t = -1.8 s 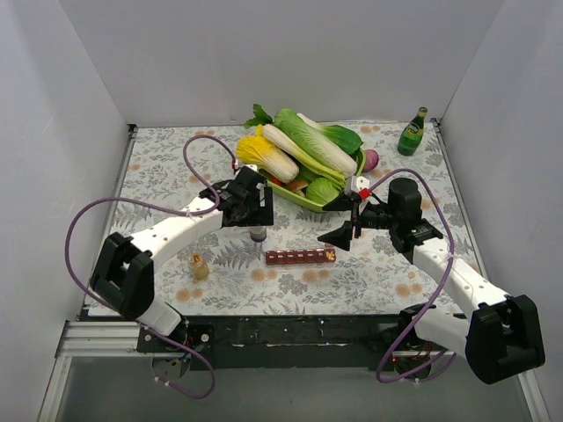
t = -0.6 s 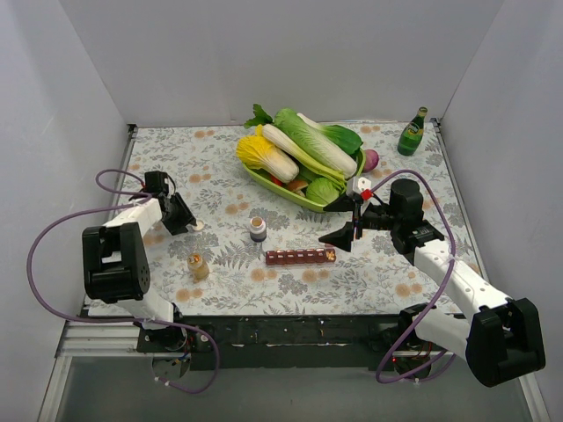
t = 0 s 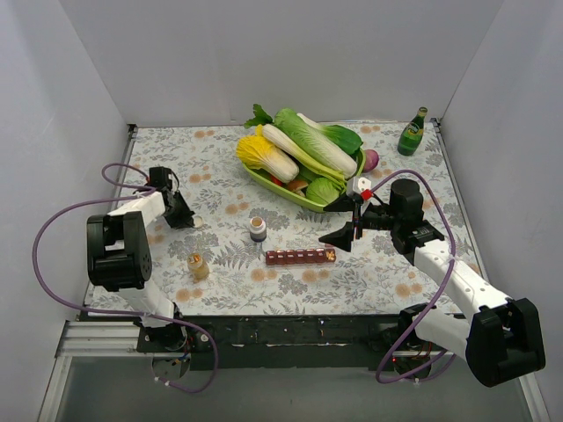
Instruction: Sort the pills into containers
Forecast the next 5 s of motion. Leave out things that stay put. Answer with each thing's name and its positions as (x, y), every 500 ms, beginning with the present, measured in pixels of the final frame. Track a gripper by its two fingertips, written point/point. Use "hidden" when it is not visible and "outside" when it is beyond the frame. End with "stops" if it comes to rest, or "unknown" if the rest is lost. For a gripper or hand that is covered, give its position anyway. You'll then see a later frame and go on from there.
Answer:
white bottle cap: (197, 222) (231, 202) (264, 198) (292, 200) (293, 200) (294, 201) (298, 203) (270, 216) (274, 209) (301, 201) (315, 201)
robot's left gripper: (191, 225)/(193, 224) (212, 198)/(213, 197) (279, 203)/(280, 203) (292, 200)/(292, 200) (294, 200)/(294, 200) (294, 203)/(294, 199) (262, 214)/(277, 206) (201, 215)/(233, 206) (186, 217)/(219, 210) (238, 234)/(264, 237) (241, 232)/(266, 233)
robot's right gripper: (318, 237)/(323, 209) (316, 243)/(315, 213) (304, 223)/(299, 196) (298, 222)/(291, 193) (291, 214)/(287, 193) (289, 208)/(287, 196) (296, 207)/(297, 195) (267, 219)/(268, 207) (262, 227)/(262, 215) (309, 199)/(312, 188) (312, 207)/(315, 197)

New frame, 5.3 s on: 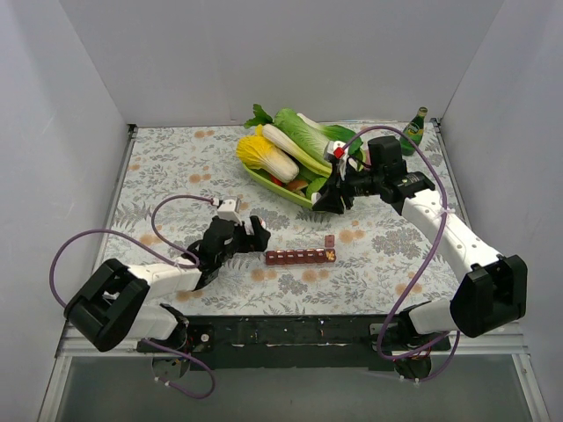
white bottle cap: (316, 199) (316, 200) (317, 201) (317, 203) (305, 220) (297, 246) (291, 251) (290, 251) stops
white pill bottle with dark label: (258, 229) (258, 229) (259, 230) (265, 230) (284, 245) (289, 260) stops
robot's left gripper: (244, 232)/(269, 232) (247, 229)/(272, 231) (251, 228)/(270, 231) (259, 229)/(273, 234) (284, 242)/(293, 255) (288, 259)/(293, 273) (289, 261)/(293, 275) (290, 261)/(294, 275) (290, 262)/(294, 275) (291, 260)/(295, 273) (291, 256)/(296, 271)
robot's right gripper: (313, 206)/(315, 196) (313, 208)/(315, 198) (314, 208)/(316, 198) (314, 208)/(316, 198) (305, 225)/(303, 212) (298, 257)/(293, 244) (295, 259)/(290, 247) (292, 258)/(287, 246) (290, 258)/(286, 247) stops

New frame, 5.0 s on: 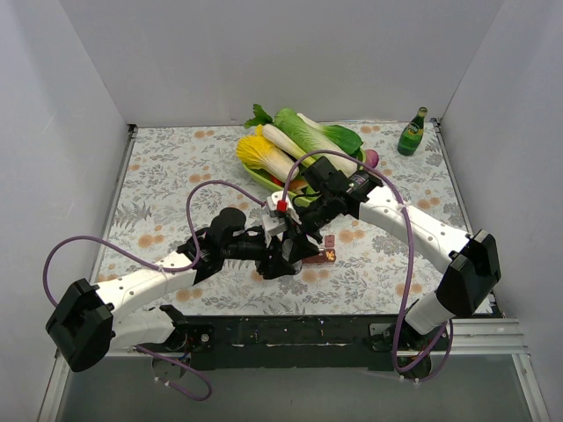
robot's right gripper: (288, 262)/(282, 245) (291, 260)/(283, 236) (293, 254)/(286, 230) (292, 252)/(287, 233) (291, 250)/(287, 238) (291, 251)/(287, 237) (291, 250)/(287, 238) (290, 251)/(288, 239) (291, 252)/(288, 238) (291, 254)/(286, 231) (292, 254)/(286, 230)

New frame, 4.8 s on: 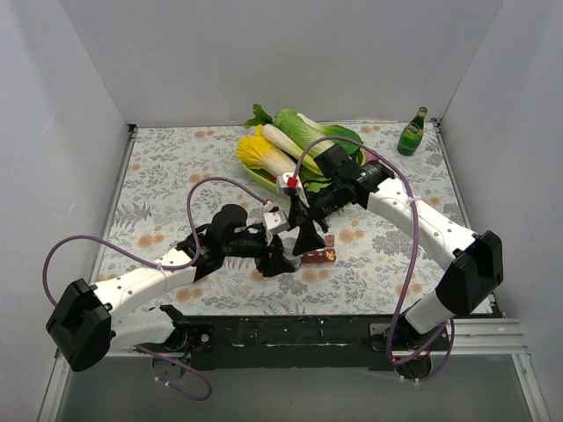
white bottle cap: (289, 244) (289, 242) (289, 241) (286, 238) (284, 236) (284, 237) (285, 237) (285, 235) (286, 234) (285, 233) (288, 227)
white pill bottle with dark label: (290, 256) (290, 254) (290, 253) (287, 250) (286, 248) (286, 249) (286, 249) (286, 247) (286, 246) (285, 245) (289, 241)
robot's left gripper: (290, 254)/(295, 268) (291, 252)/(296, 266) (289, 251)/(295, 265) (286, 247)/(292, 262) (284, 245)/(290, 258) (285, 247)/(291, 262) (287, 247)/(292, 261) (289, 245)/(294, 259) (290, 245)/(295, 259) (287, 243)/(294, 261) (283, 242)/(293, 268)

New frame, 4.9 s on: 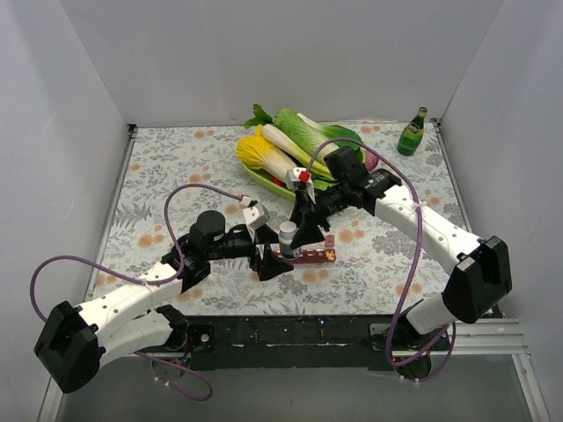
white bottle cap: (288, 228) (290, 224) (292, 221) (292, 221) (292, 228) (294, 241) (295, 247) (295, 247) (294, 245) (292, 248) (291, 251)
white pill bottle with dark label: (289, 242) (290, 238) (291, 235) (289, 234) (289, 240) (288, 253) (289, 258) (289, 258) (289, 257) (288, 258) (286, 261)
robot's left gripper: (284, 241)/(294, 267) (284, 229)/(295, 254) (291, 230)/(303, 252) (297, 235)/(303, 247) (295, 243)/(301, 255) (294, 255)/(298, 269) (293, 260)/(295, 275) (293, 260)/(296, 275) (291, 258)/(296, 271) (287, 261)/(292, 275) (287, 262)/(291, 276)
robot's right gripper: (290, 245)/(286, 231) (291, 240)/(288, 227) (292, 239)/(288, 226) (292, 238)/(289, 225) (295, 241)/(289, 220) (307, 244)/(299, 216) (303, 260)/(290, 237) (298, 259)/(291, 246) (295, 253)/(291, 240) (295, 258)/(290, 246) (293, 259)/(289, 248)

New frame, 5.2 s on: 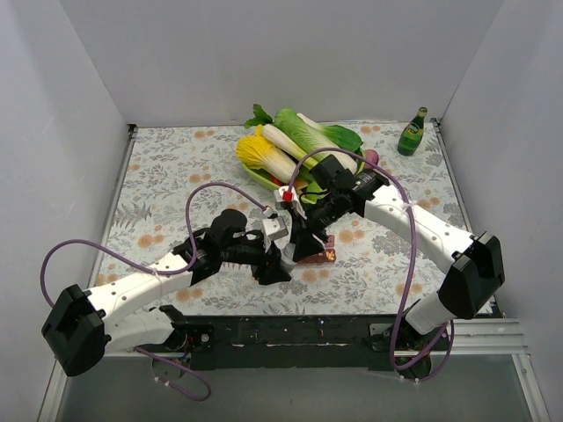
robot's left gripper: (286, 262)/(291, 276) (283, 260)/(289, 273) (286, 257)/(291, 272) (289, 271)/(290, 286) (290, 273)/(291, 288) (283, 261)/(289, 275) (282, 258)/(288, 272) (287, 273)/(289, 288) (287, 273)/(289, 288) (280, 253)/(287, 267) (287, 268)/(289, 283)
robot's right gripper: (292, 260)/(289, 249) (288, 263)/(288, 248) (298, 257)/(291, 233) (305, 275)/(284, 246) (295, 268)/(285, 253) (286, 255)/(283, 243) (292, 248)/(287, 224) (304, 278)/(282, 250) (290, 269)/(281, 257) (284, 263)/(282, 241) (311, 278)/(290, 250)

